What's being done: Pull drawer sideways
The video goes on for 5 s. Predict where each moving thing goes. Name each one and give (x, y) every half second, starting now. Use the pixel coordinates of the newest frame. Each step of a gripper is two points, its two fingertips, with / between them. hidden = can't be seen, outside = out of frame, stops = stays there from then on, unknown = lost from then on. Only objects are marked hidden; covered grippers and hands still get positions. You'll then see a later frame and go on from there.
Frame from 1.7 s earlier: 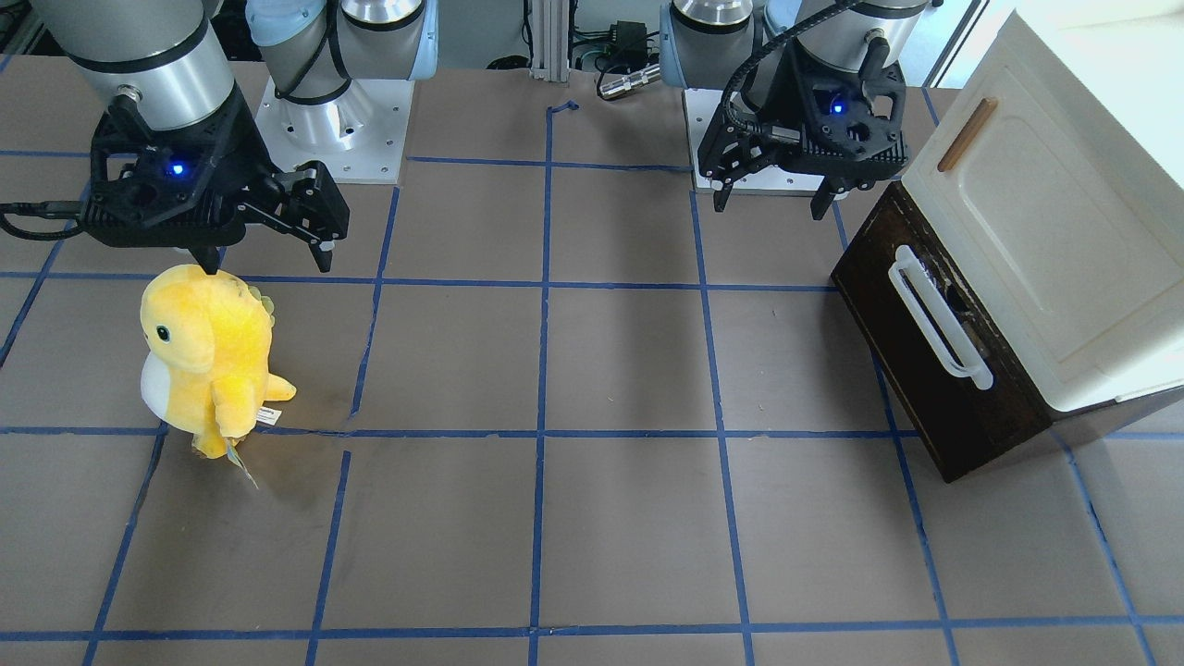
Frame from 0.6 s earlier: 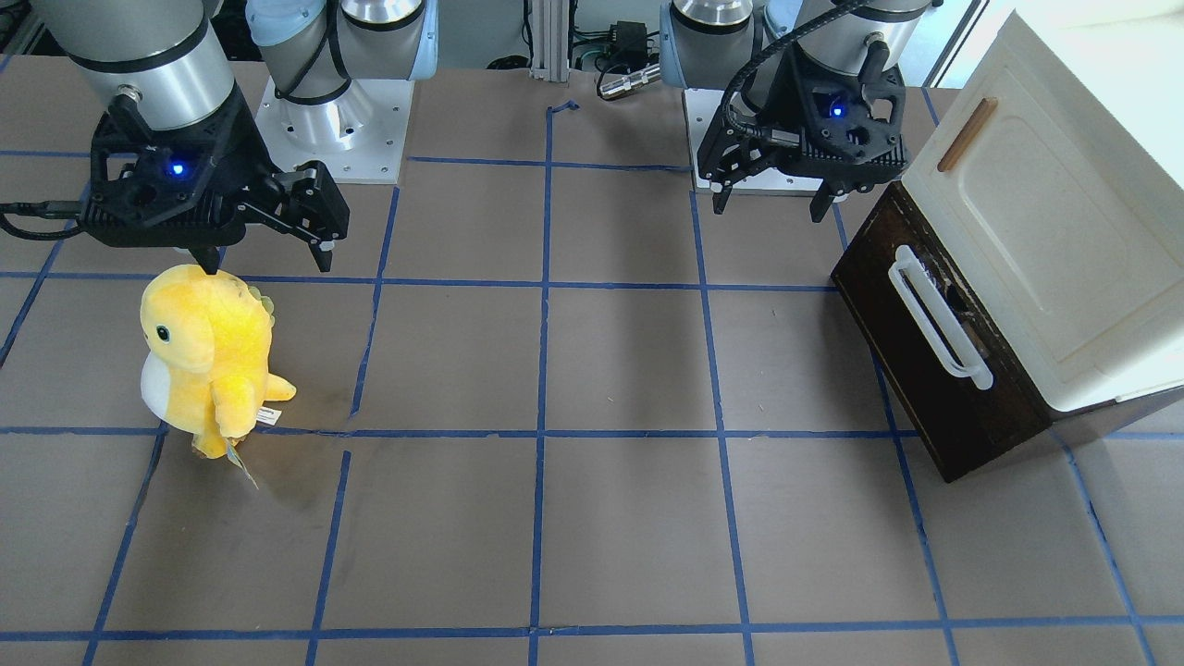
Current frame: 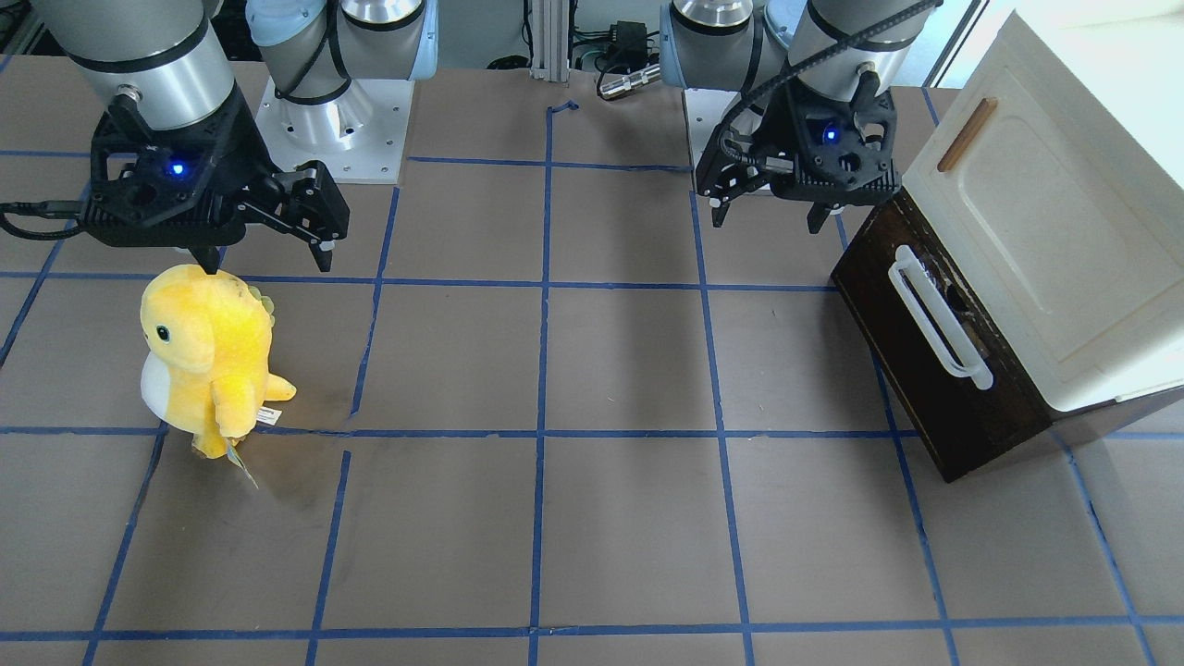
right gripper: (716, 226)/(814, 233) (761, 246)/(829, 260) (807, 267)/(843, 288) (849, 284)/(862, 310) (880, 290)/(893, 314) (910, 296)/(923, 318) (932, 304)/(945, 323) (938, 311)/(948, 327) (941, 318)/(949, 331) stops

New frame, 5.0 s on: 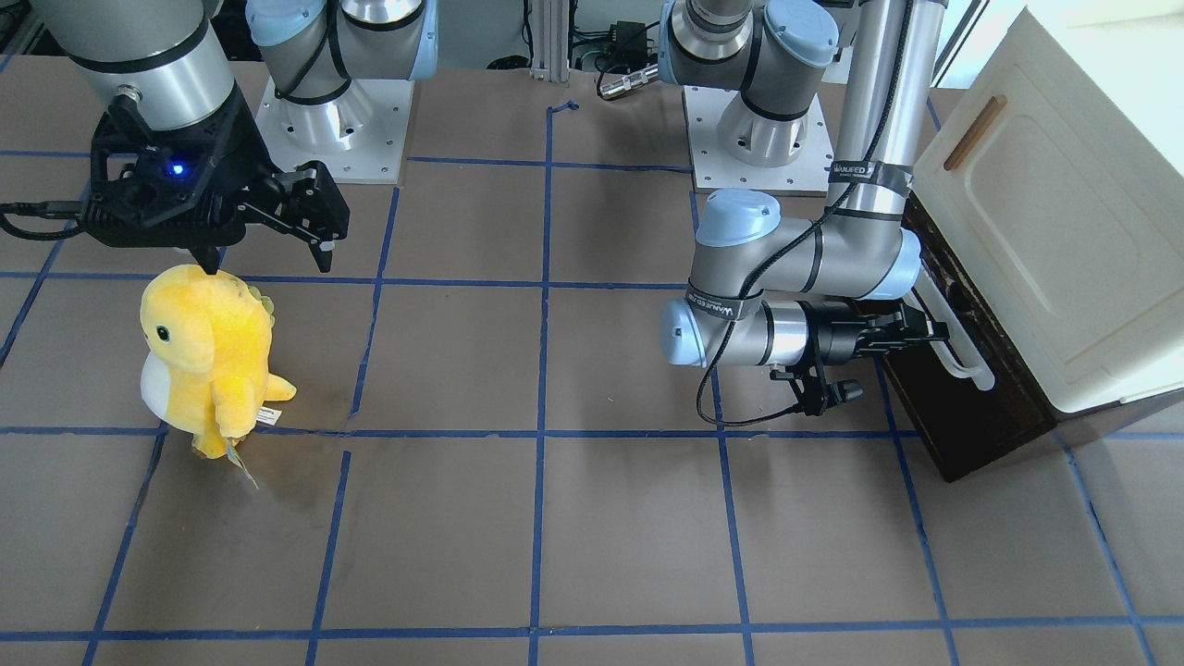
dark wooden drawer with white handle: (966, 324) (960, 325) (955, 327) (949, 329) stops
right gripper: (942, 326)/(947, 335) (931, 329)/(936, 339) (919, 332)/(925, 342) (907, 335)/(913, 346) (894, 338)/(899, 349) stops

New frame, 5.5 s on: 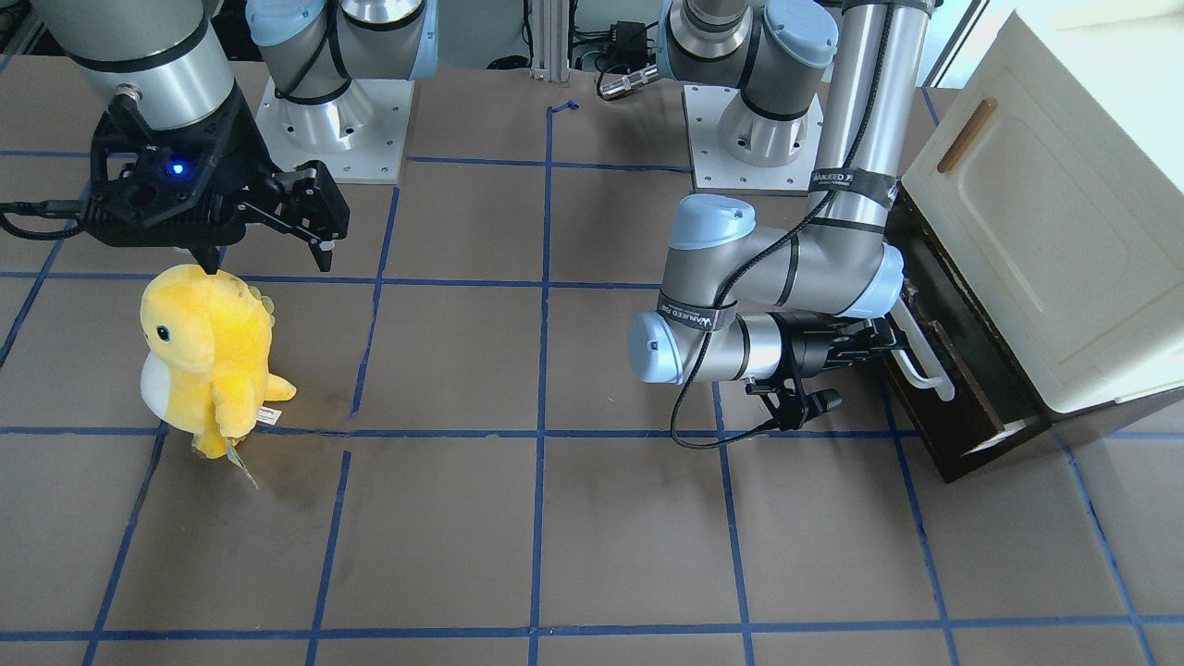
dark wooden drawer with white handle: (944, 329) (942, 331) (939, 331) (935, 331) (932, 332) (930, 333) (925, 333) (919, 333) stops
right gripper: (899, 335)/(905, 346) (898, 336)/(903, 346) (894, 337)/(900, 347) (889, 337)/(894, 348) (884, 338)/(889, 349) (878, 338)/(884, 349) (870, 339)/(876, 350) (862, 339)/(867, 350) (860, 339)/(865, 350) (858, 332)/(865, 345) (857, 316)/(867, 334)

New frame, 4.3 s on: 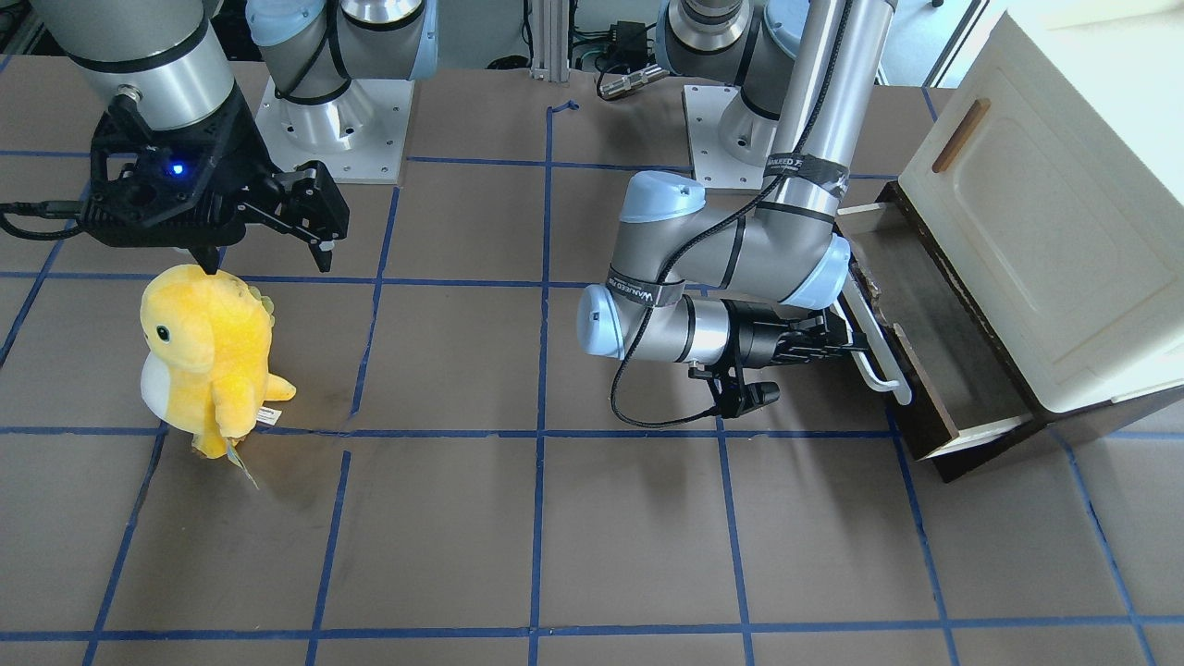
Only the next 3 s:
right gripper: (858, 339)/(864, 350) (858, 322)/(866, 339) (857, 306)/(868, 327) (812, 293)/(854, 308) (724, 283)/(824, 280) (706, 268)/(813, 268) (701, 252)/(804, 259)

